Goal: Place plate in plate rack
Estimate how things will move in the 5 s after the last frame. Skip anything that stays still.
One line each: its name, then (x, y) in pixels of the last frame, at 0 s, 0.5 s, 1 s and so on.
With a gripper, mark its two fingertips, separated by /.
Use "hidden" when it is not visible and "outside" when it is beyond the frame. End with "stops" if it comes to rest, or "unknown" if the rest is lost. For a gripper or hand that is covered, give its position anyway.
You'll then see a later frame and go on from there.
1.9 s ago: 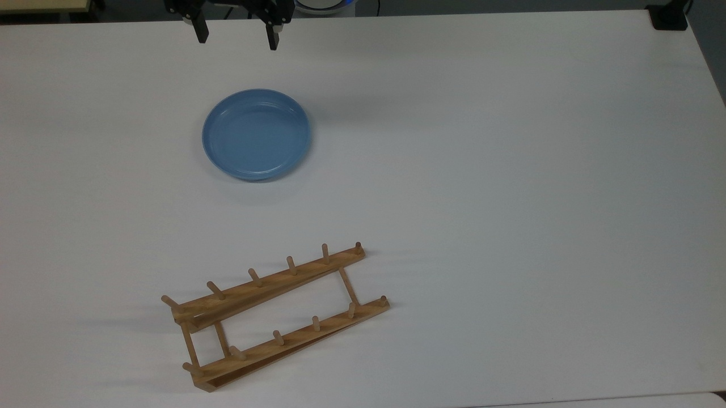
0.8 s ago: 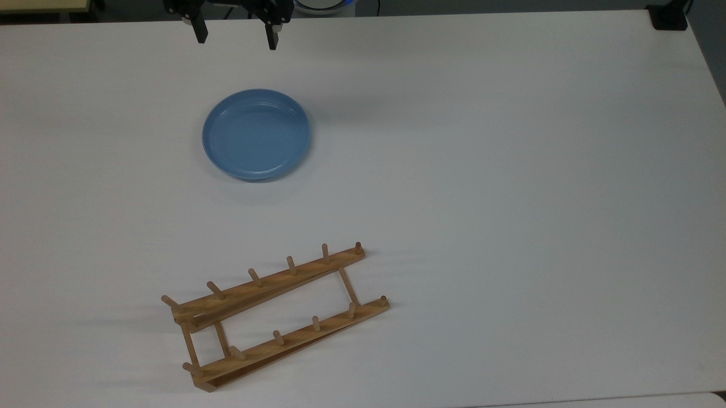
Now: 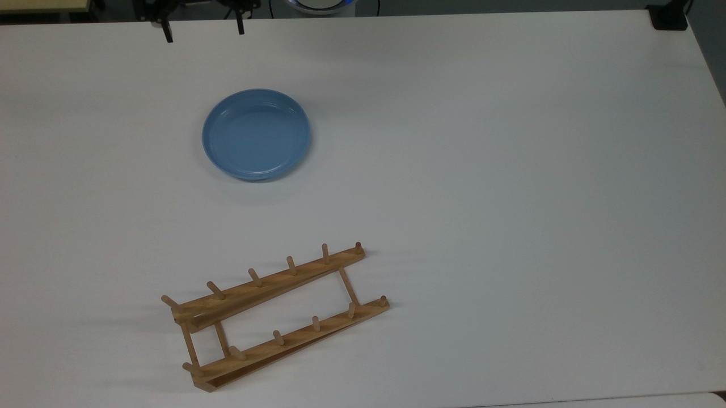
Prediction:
blue plate: (256, 135) (256, 135) (256, 135) (256, 135) (259, 145) (262, 148) (259, 142) (242, 150) (202, 173) (189, 211) (189, 247)
gripper: (173, 39)/(238, 33) (160, 83)/(218, 74) (173, 130)/(223, 123) (189, 155)/(230, 151) (206, 156)/(212, 156) (206, 158)/(211, 158) (206, 144)/(210, 144) (172, 118)/(176, 119) (137, 117)/(141, 119) (145, 144)/(148, 147) (170, 178)/(172, 181)

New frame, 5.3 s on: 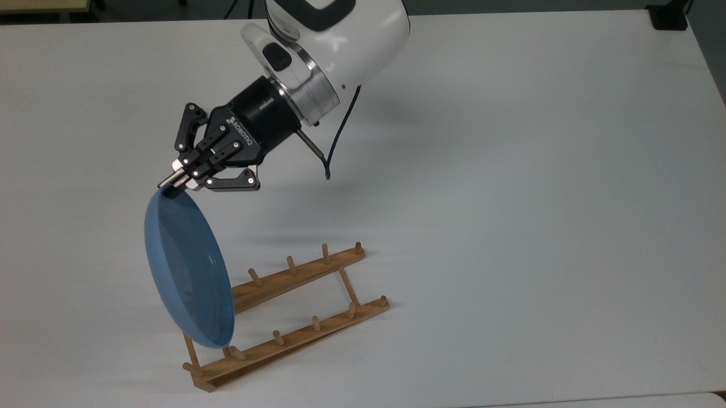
blue plate: (189, 267) (214, 283) (228, 290) (235, 299) stops
gripper: (161, 190)/(164, 193) (183, 208)/(185, 211) (198, 217)/(200, 220) (205, 232)/(207, 234) (204, 232)/(211, 241) (188, 205)/(226, 253) (189, 157)/(225, 210) (221, 65)/(262, 110) (196, 18)/(252, 44) (179, 21)/(246, 31) (172, 20)/(239, 24)

